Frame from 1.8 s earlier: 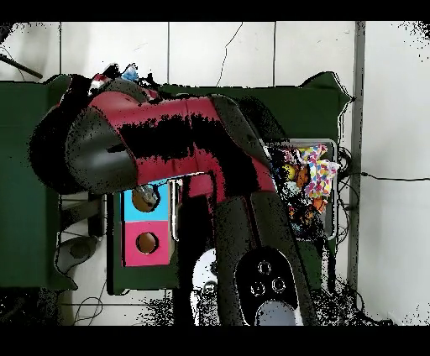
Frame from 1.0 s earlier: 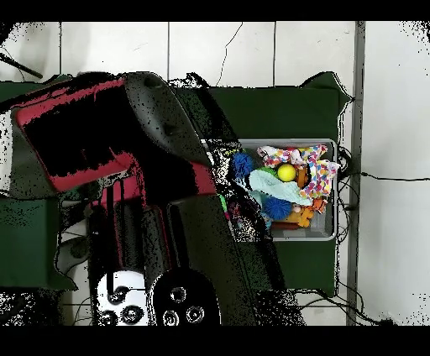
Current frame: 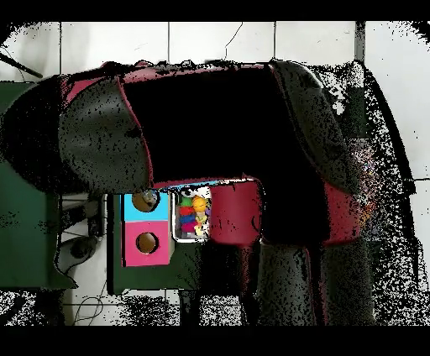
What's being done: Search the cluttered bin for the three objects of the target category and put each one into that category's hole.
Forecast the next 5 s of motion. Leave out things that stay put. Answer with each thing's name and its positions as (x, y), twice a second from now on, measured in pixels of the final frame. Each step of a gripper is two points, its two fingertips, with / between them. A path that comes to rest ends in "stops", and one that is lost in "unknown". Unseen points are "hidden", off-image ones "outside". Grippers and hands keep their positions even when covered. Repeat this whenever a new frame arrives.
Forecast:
gripper: (171, 77)/(177, 78) (210, 81)/(216, 84) (244, 81)/(251, 84) (269, 75)/(277, 79) (290, 77)/(297, 80) (327, 78)/(334, 81) (373, 77)/(381, 81) (421, 78)/(428, 81) outside outside outside

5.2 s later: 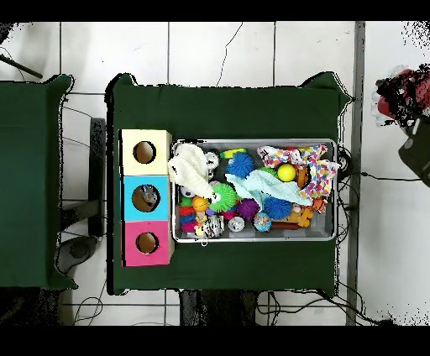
gripper: (422, 82)/(428, 84) outside (420, 79)/(425, 82) (422, 79)/(427, 82) (420, 82)/(425, 84) (413, 90)/(418, 92) (398, 96)/(403, 98) (391, 100)/(394, 102) (387, 102)/(391, 104) (378, 102)/(382, 104) (369, 102)/(372, 103)

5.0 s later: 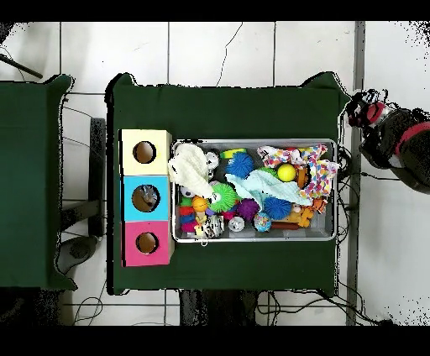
gripper: (369, 102)/(372, 103) (364, 107)/(367, 109) (354, 110)/(356, 111) (342, 113)/(345, 114) (340, 114)/(342, 115) (347, 111)/(350, 112) (362, 104)/(364, 104) (376, 94)/(378, 95) (387, 85)/(390, 86) (402, 73)/(406, 74) (421, 58)/(424, 59)

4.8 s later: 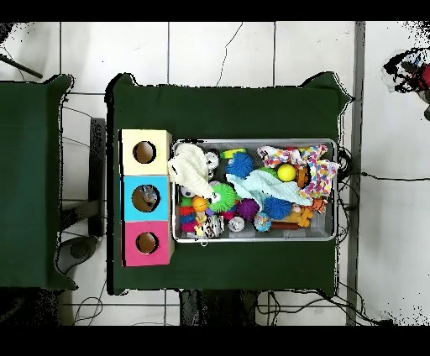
gripper: (414, 63)/(417, 64) outside outside outside outside outside outside outside outside outside outside

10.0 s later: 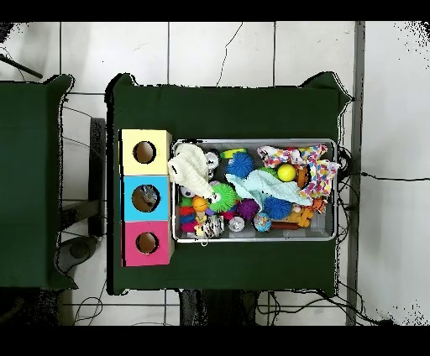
purple plastic cup: hidden hidden hidden hidden (4, 254) (10, 247) (11, 245) (9, 248) (5, 253) (2, 261) hidden

